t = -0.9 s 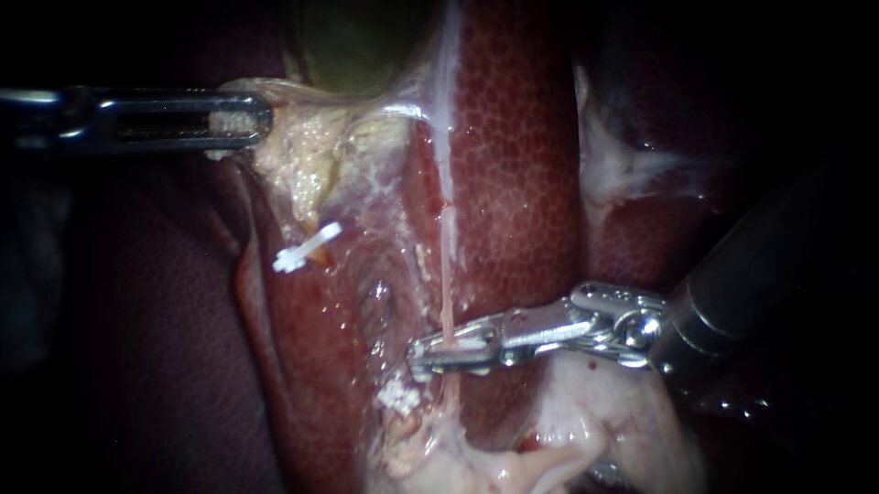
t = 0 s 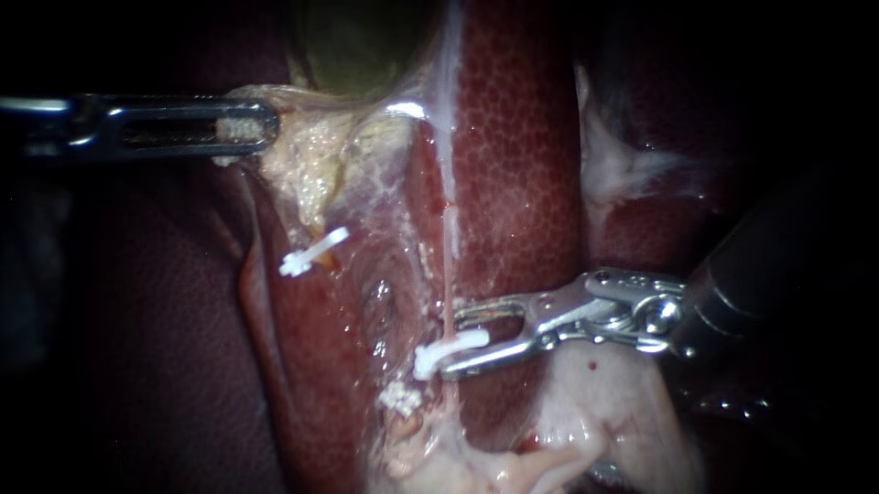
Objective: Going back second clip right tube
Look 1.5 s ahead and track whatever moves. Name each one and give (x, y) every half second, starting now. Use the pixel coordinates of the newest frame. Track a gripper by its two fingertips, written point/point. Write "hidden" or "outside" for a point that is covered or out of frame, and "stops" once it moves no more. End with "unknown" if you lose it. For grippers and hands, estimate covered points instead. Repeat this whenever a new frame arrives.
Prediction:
green gallbladder with fatty neck: (349, 88) (350, 89) (357, 91) (373, 95)
white surgical clip: (315, 252) (316, 255) (328, 260) (376, 275)
left gripper: (279, 125)/(273, 132) (282, 128)/(277, 135) (299, 134)/(294, 141) (354, 156)/(348, 151)
right gripper: (452, 316)/(442, 372) (511, 265)/(512, 334) (544, 238)/(550, 327) (546, 232)/(552, 325)

